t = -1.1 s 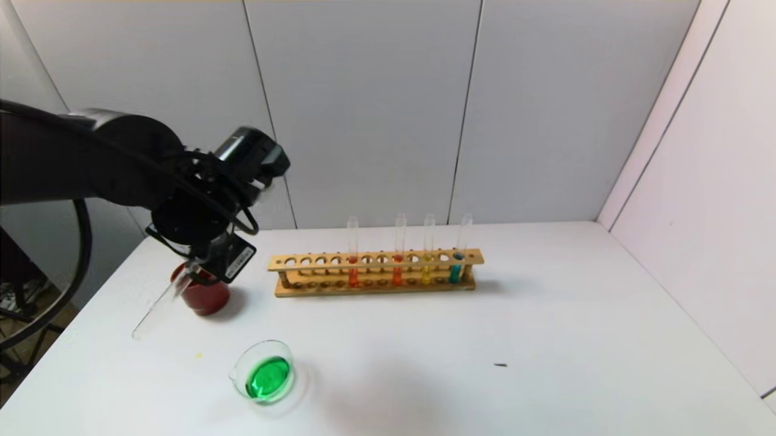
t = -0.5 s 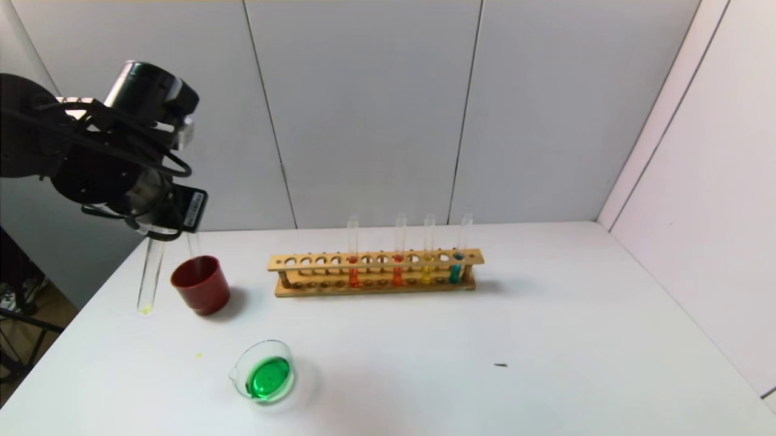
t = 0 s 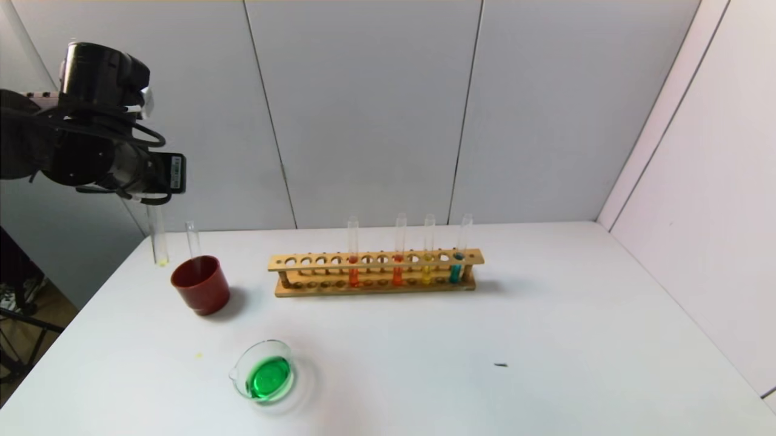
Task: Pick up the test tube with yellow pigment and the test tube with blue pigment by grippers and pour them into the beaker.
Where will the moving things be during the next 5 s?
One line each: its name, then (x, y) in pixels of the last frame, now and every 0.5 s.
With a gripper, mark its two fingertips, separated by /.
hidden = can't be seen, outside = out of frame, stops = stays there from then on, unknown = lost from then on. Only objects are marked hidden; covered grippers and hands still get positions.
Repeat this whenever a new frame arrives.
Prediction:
clear test tube with yellow residue: (156, 224) (171, 235) (185, 247) (196, 259) (199, 261) stops
robot's left gripper: (156, 182)/(167, 181) (180, 198)/(190, 197) (192, 215)/(202, 215) (197, 233)/(206, 232) (199, 247)/(208, 246) (190, 245)/(216, 243) (161, 224)/(221, 222) (110, 197)/(185, 198) outside/(100, 242) outside outside

